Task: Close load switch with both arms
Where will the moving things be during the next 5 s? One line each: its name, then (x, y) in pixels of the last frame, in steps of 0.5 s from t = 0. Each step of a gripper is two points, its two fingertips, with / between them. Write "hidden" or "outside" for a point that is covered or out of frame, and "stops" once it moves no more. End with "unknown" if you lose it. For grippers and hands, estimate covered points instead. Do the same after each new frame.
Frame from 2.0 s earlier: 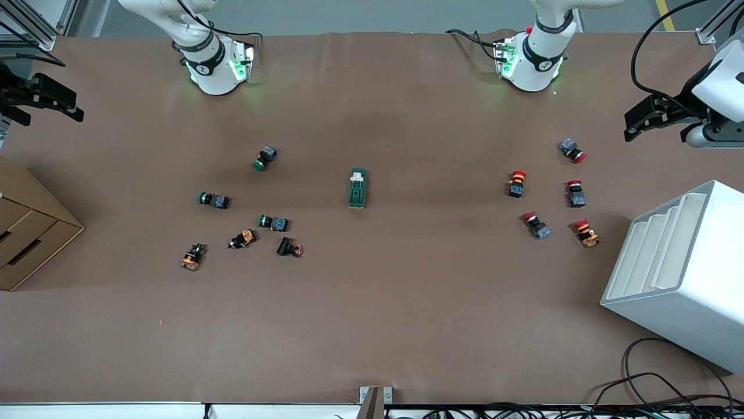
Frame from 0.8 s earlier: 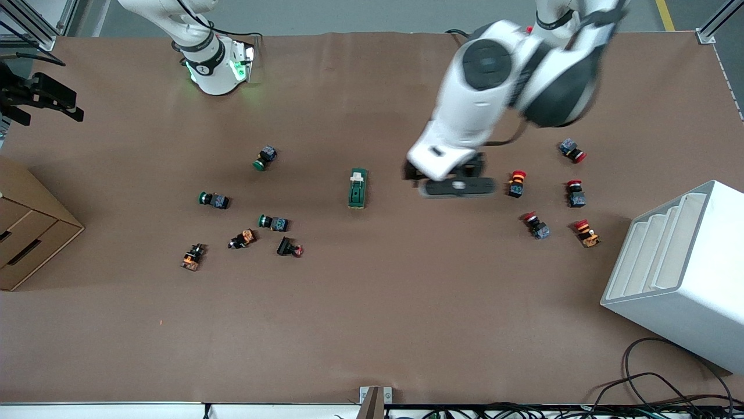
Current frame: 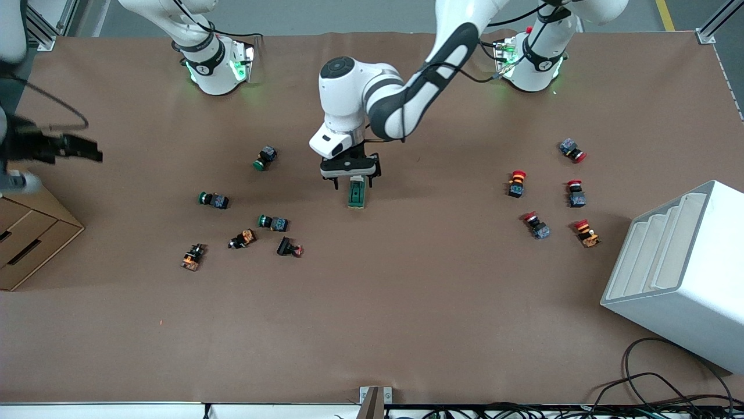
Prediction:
robot's left gripper: (338, 188)/(369, 185) (342, 178)/(371, 178) (348, 175)/(375, 176) stops
robot's right gripper: (54, 157)/(99, 155) (74, 173)/(115, 182) (194, 161)/(221, 190) (297, 175)/(307, 208) (330, 190)/(333, 221) (349, 179)/(350, 208) (357, 167)/(359, 194) (359, 167)/(361, 193) (355, 173)/(357, 199) (355, 174)/(357, 201) (352, 188)/(352, 215)

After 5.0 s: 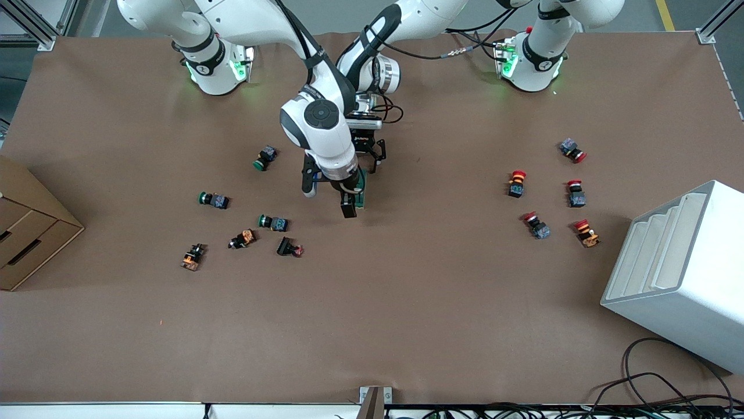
robot's left gripper: (347, 172)/(374, 174) (348, 175)/(375, 177) (348, 182)/(376, 182) (343, 178)/(373, 178) (343, 180)/(375, 176) (371, 207)/(408, 201) (420, 223)/(462, 216) (513, 228)/(561, 223) (603, 194)/(658, 194) (658, 146)/(714, 147) (641, 136)/(696, 139)
robot's right gripper: (352, 189)/(353, 216) (347, 207)/(347, 234) (335, 217)/(336, 246) (263, 225)/(277, 257) (152, 215)/(186, 230) (65, 205)/(107, 208) (53, 196)/(97, 199) (57, 185)/(100, 187) (43, 161)/(88, 161) (40, 133)/(86, 133) (29, 118)/(76, 117)

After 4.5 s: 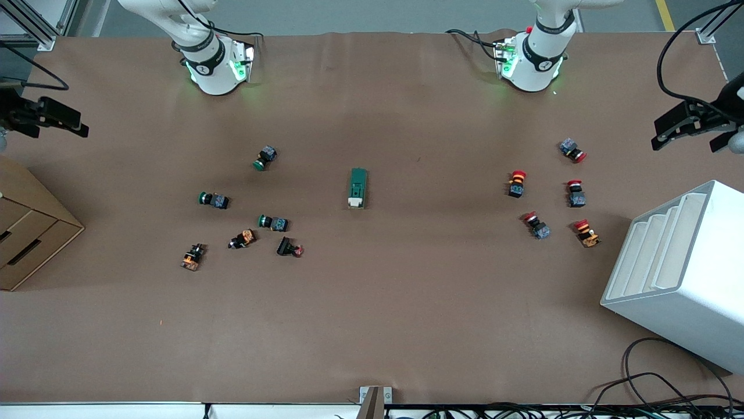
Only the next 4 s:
robot's left gripper: (658, 146)/(714, 147) (641, 136)/(696, 139) (619, 131)/(673, 133) (620, 130)/(674, 132) (633, 132)/(687, 133) (664, 130)/(720, 130) (641, 137)/(696, 139) stops
robot's right gripper: (40, 133)/(86, 133) (29, 118)/(76, 117) stops

